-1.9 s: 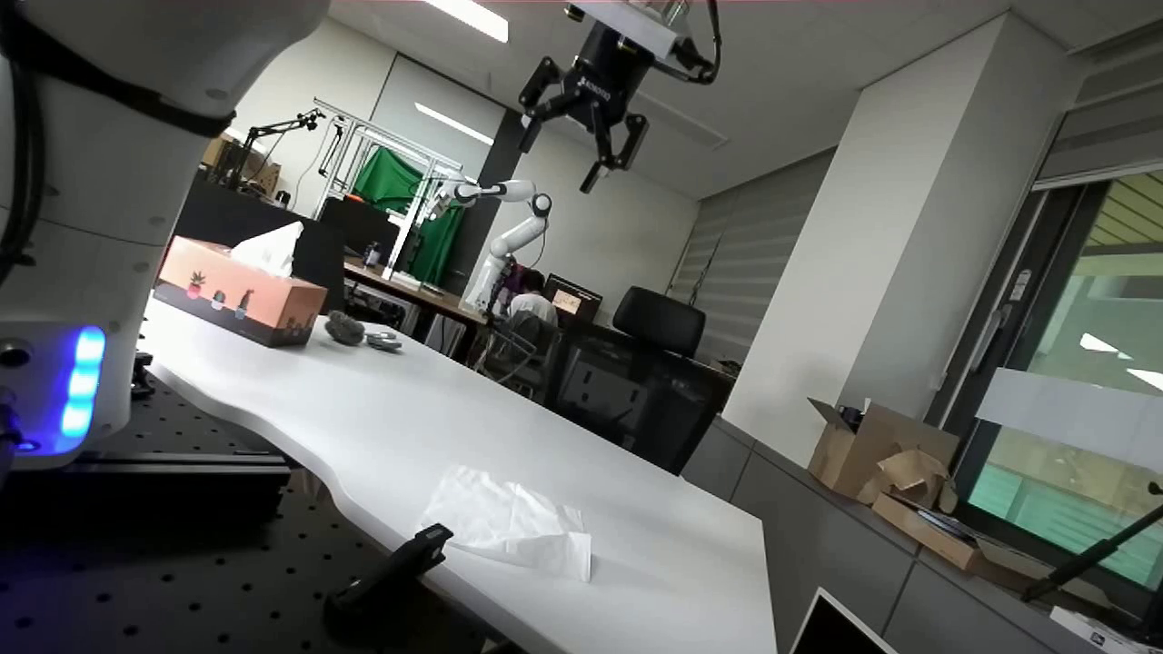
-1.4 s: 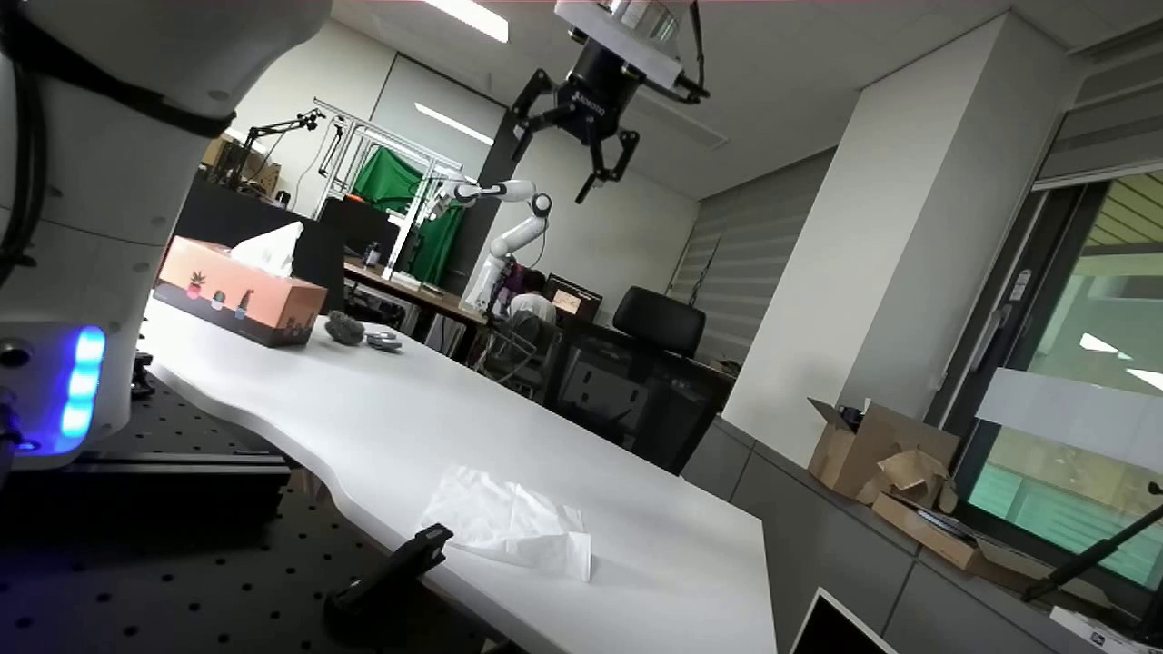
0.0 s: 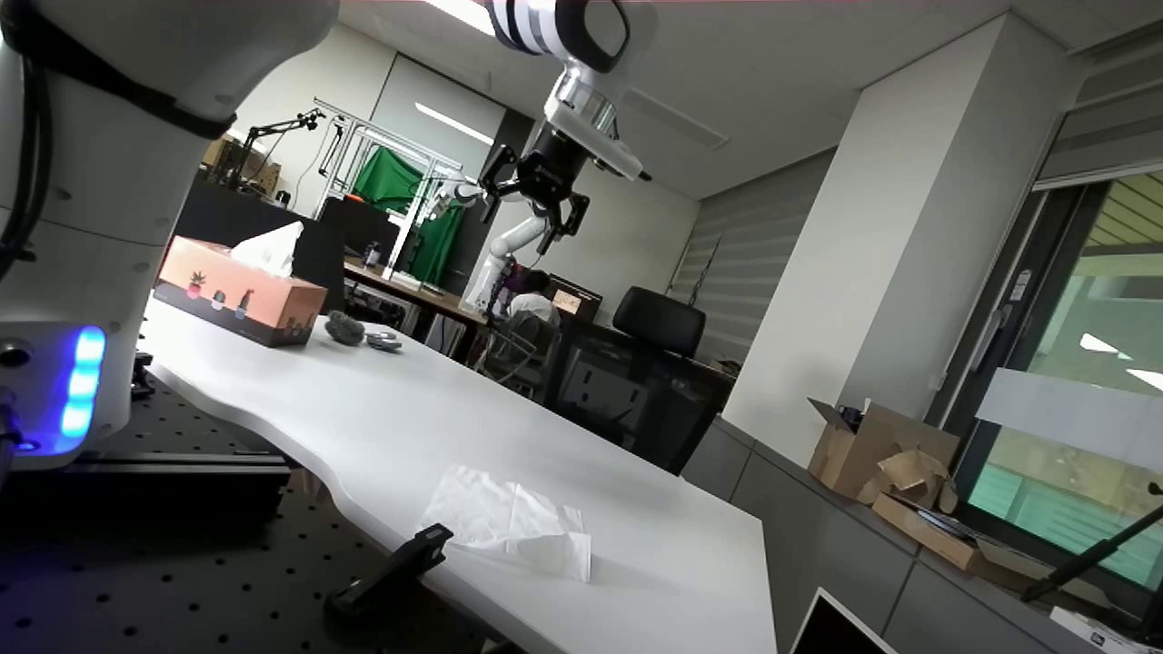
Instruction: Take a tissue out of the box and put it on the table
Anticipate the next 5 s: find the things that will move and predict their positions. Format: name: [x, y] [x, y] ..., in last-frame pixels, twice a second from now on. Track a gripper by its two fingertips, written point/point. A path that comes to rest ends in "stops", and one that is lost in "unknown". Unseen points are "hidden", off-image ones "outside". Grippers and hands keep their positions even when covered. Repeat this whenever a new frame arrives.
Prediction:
gripper: [539, 251]/[488, 224] [539, 251]/[488, 224] [544, 261]/[497, 241] [531, 279]/[492, 264] [486, 281]/[454, 266] [459, 277]/[428, 261] [460, 277]/[430, 261] [458, 277]/[428, 261] [433, 275]/[403, 261] [385, 271]/[356, 254] [365, 267]/[337, 249]

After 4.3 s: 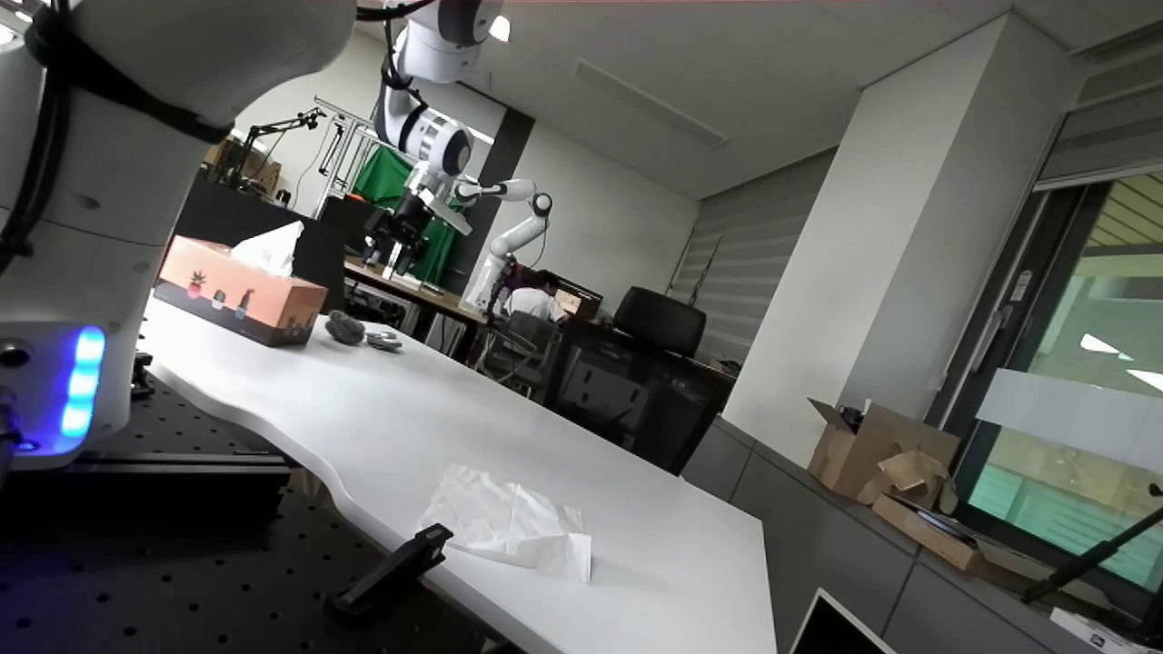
gripper: [400, 274]/[370, 258] [364, 267]/[336, 248] [366, 267]/[338, 249] [365, 267]/[337, 249] [345, 253]/[317, 233] [326, 244]/[301, 217] [311, 247]/[283, 217] [301, 254]/[279, 237] [286, 243]/[283, 239] [292, 237]/[291, 237] [317, 214]/[317, 213]

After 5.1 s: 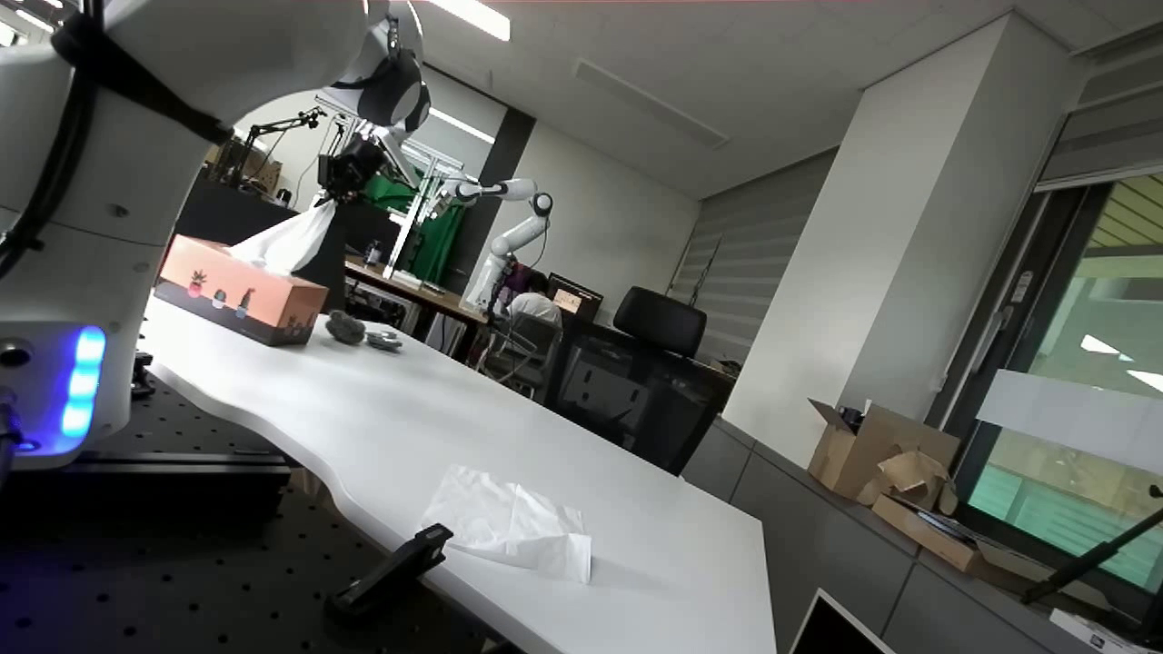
white tissue: [287, 242] [306, 233] [347, 236] [378, 242] [376, 243] [375, 243] [384, 242] [402, 238] [433, 242] [465, 247] [494, 250]
gripper: [322, 210]/[321, 210] [358, 200]/[357, 200] [386, 199]/[386, 199] [397, 194]/[397, 194] [397, 194]/[396, 194] [397, 194]/[396, 194] [396, 195]/[396, 194] [429, 190]/[429, 189] [488, 195]/[488, 194] [516, 200]/[516, 199] [515, 199]/[515, 199]

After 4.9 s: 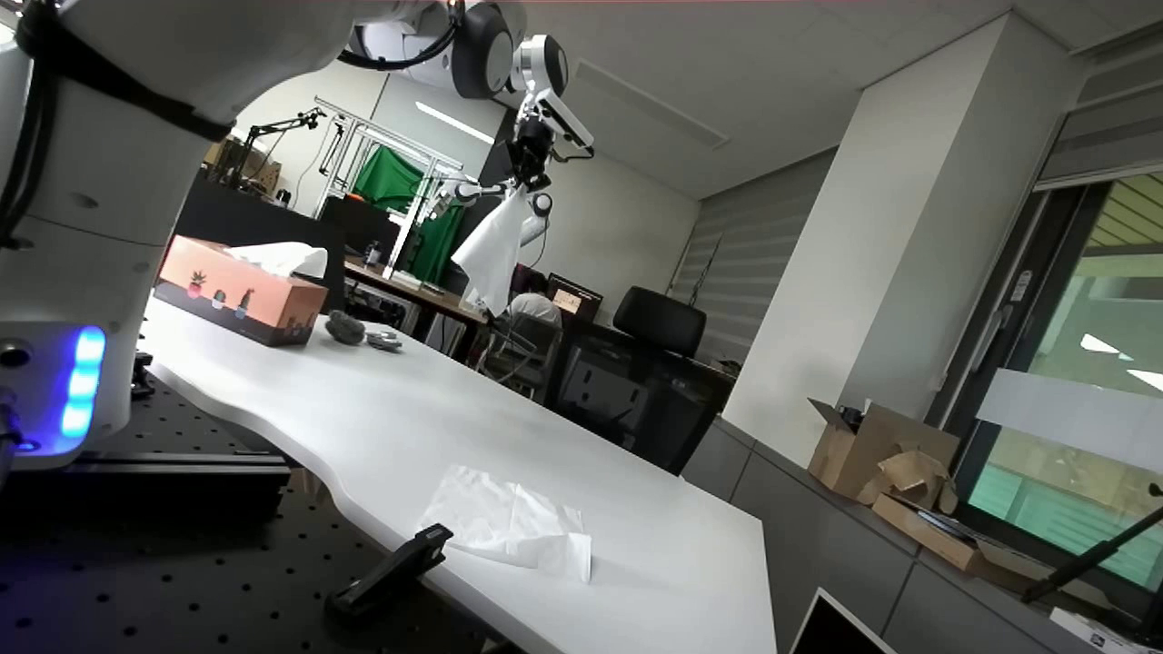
white tissue: [492, 251] [502, 247] [532, 237] [550, 230] [552, 225] [551, 229] [549, 233] [556, 239] [569, 247] [565, 259] [559, 275]
gripper: [515, 199]/[515, 199] [522, 198]/[522, 198] [563, 180]/[562, 180] [573, 166]/[573, 166] [574, 165]/[573, 165] [574, 165]/[573, 165] [572, 170]/[572, 170] [577, 182]/[577, 181] [590, 188]/[589, 188] [588, 200]/[587, 200] [582, 218]/[582, 218]

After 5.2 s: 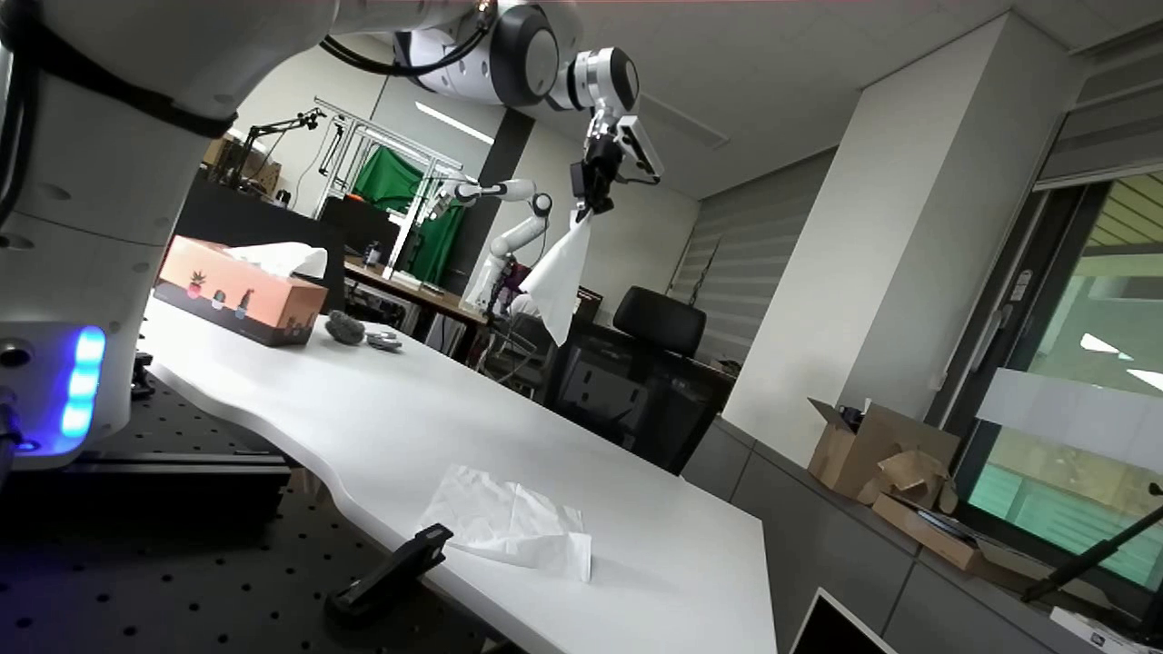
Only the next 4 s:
white tissue: [556, 282] [559, 327] [564, 374] [564, 391] [562, 405] [562, 439] [567, 452] [565, 456] [556, 467]
gripper: [581, 225]/[581, 224] [583, 268]/[583, 268] [591, 319]/[591, 319] [593, 329]/[592, 329] [589, 343]/[589, 342] [590, 404]/[589, 404] [591, 420]/[580, 413] [596, 399]/[571, 383] [592, 365]/[566, 348]

